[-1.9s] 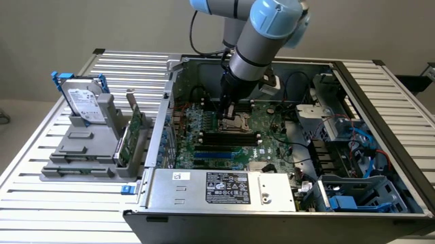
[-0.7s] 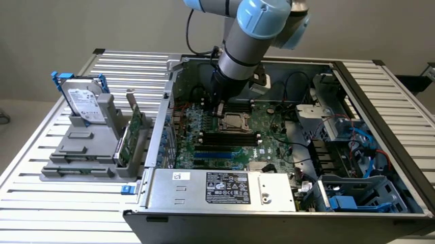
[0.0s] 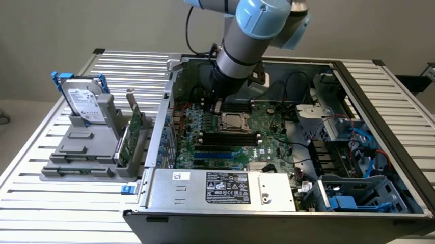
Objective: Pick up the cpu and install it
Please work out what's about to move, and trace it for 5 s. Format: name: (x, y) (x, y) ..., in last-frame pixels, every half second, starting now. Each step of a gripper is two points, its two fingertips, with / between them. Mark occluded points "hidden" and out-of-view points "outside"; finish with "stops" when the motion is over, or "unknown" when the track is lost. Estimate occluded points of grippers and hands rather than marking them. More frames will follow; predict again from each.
gripper: (210, 111)/(210, 111) (209, 109)/(209, 109) (208, 108)/(208, 107) (208, 107)/(208, 107) (208, 106)/(208, 106) (207, 105)/(207, 105) (205, 104)/(205, 104) (203, 103)/(203, 102) (202, 100)/(202, 100) stops

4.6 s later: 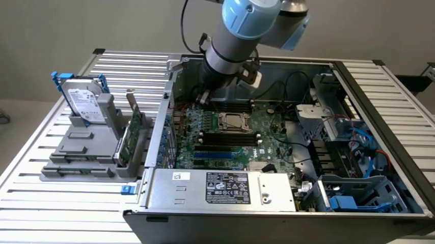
metal CPU socket lever: (215, 106) (215, 106) (215, 106) (216, 105) (217, 105) (217, 104) (219, 104) (220, 104) (223, 105) (227, 105) (228, 106)
gripper: (203, 99)/(203, 99) (204, 98)/(204, 98) (206, 97)/(206, 97) (207, 96)/(207, 96) (208, 95)/(209, 95) (210, 95)/(210, 95) (213, 95)/(213, 95) (215, 95)/(215, 94) (217, 95)/(218, 94) (220, 95)/(220, 94) (222, 96)/(223, 96)

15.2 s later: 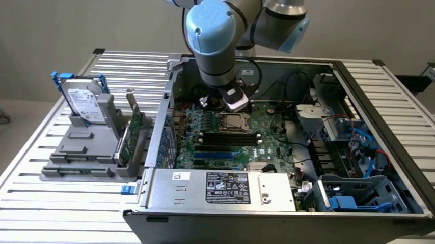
gripper: (224, 107)/(224, 107) (225, 108)/(225, 108) (226, 108)/(226, 108) (227, 108)/(227, 108) (227, 109)/(228, 109) (228, 109)/(228, 109) (229, 109)/(229, 109) (230, 110)/(230, 110) (231, 110)/(231, 110) stops

